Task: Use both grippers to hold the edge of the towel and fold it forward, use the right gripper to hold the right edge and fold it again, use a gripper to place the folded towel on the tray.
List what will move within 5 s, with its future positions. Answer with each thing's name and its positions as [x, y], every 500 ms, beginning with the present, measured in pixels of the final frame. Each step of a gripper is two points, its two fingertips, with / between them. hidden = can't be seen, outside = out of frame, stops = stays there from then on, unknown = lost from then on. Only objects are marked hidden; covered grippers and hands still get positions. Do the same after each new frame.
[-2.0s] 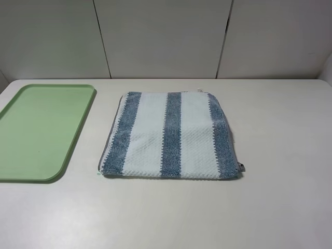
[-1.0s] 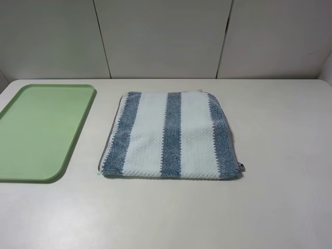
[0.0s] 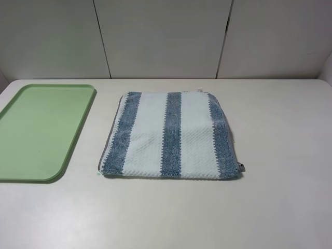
left gripper: outside outside outside outside outside outside outside [37, 187]/[40, 100] [72, 189]/[77, 117] [89, 190]/[103, 129] [108, 182]/[124, 128]
right gripper: outside outside outside outside [314, 170]/[331, 118] [304, 176]/[325, 115] [284, 179]/[301, 114] [267, 174]/[278, 113] [253, 175]/[261, 119] [244, 180]/[249, 127] [239, 179]/[245, 128]

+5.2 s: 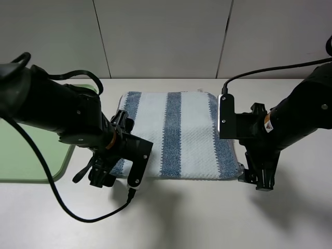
left gripper: [116, 177]/[132, 126] [115, 181]/[132, 129] [113, 181]/[131, 129] [113, 181]/[131, 129] [113, 181]/[131, 129] [113, 177]/[127, 137] [114, 173]/[124, 145] [115, 168]/[120, 153] [115, 163]/[117, 159] [113, 161]/[115, 157] [116, 165]/[117, 161]
right gripper: [238, 179]/[244, 127] [236, 176]/[243, 125] [231, 176]/[236, 128] [227, 190]/[230, 145] [224, 188]/[227, 144] [223, 183]/[227, 150] [224, 178]/[227, 155] [225, 174]/[227, 161] [227, 169]/[227, 165] [231, 164]/[231, 160] [240, 160]/[240, 156]

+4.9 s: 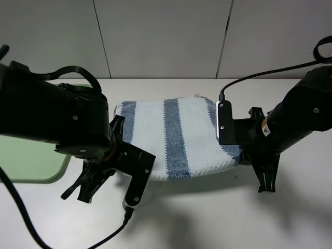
blue and white striped towel: [174, 140] [177, 143] [179, 147] [179, 148] [176, 146] [169, 145] [166, 145] [171, 144] [168, 142] [166, 141] [163, 139]
left gripper: [116, 165]/[118, 161] [113, 164]/[114, 160] [109, 165]/[110, 159] [105, 167]/[106, 161] [105, 151]/[106, 146] [99, 140]/[100, 136] [100, 134]/[101, 130] [111, 128]/[112, 124] [112, 125]/[113, 121] [112, 123]/[113, 119] [113, 121]/[114, 116]
right gripper: [239, 160]/[239, 156] [247, 160]/[248, 155] [255, 161]/[257, 156] [259, 164]/[260, 160] [254, 156]/[255, 151] [240, 140]/[241, 136] [231, 133]/[233, 129] [237, 123]/[238, 119] [230, 121]/[232, 117] [224, 120]/[225, 116] [218, 119]/[219, 115]

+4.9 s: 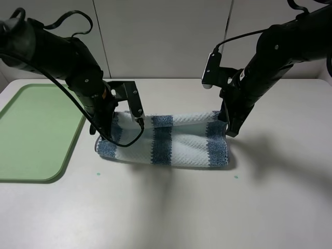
left gripper: [113, 120]/[114, 117] [113, 122]/[115, 115] [113, 124]/[117, 113] [113, 126]/[119, 112] [111, 121]/[122, 111] [113, 120]/[124, 110] [113, 119]/[125, 110] [114, 119]/[125, 110] [115, 119]/[127, 110] [114, 116]/[127, 107] [109, 108]/[123, 100]
right gripper: [218, 118]/[219, 115] [216, 120]/[217, 114] [214, 122]/[216, 114] [213, 124]/[214, 113] [211, 124]/[213, 113] [210, 122]/[213, 112] [210, 119]/[213, 108] [210, 118]/[213, 107] [209, 117]/[212, 107] [209, 116]/[212, 106] [210, 114]/[213, 104]

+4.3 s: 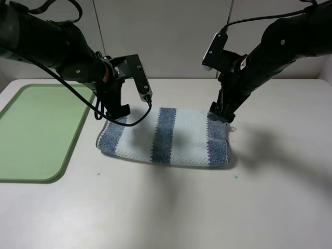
left gripper: [116, 119]/[128, 109] [111, 111]/[125, 102] [106, 103]/[122, 95] [89, 90]/[97, 89] [71, 78]/[65, 87] outside outside outside outside outside outside
right gripper: [209, 117]/[212, 107] [210, 115]/[213, 105] [210, 113]/[213, 102] [211, 112]/[214, 101] [211, 112]/[214, 101] [211, 112]/[214, 101] [211, 112]/[213, 101] [211, 113]/[213, 102] [211, 113]/[213, 101] [211, 113]/[215, 101] [215, 119]/[236, 111]

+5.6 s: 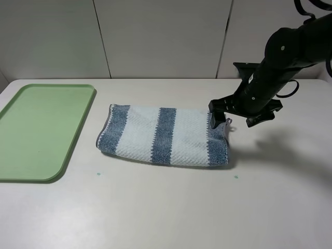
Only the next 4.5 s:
blue and white striped towel: [164, 136] [164, 136] [164, 136] [164, 136] [167, 136] [168, 137] [182, 139] [206, 140] [231, 140] [242, 141]
right gripper: [213, 129]/[248, 127] [205, 134]/[240, 134] [200, 138]/[233, 140] [198, 139]/[229, 142] [206, 139]/[210, 139] [207, 139]/[211, 139] [222, 137]/[226, 136] [246, 132]/[250, 132] [270, 130]/[273, 130] [279, 132]/[283, 131]

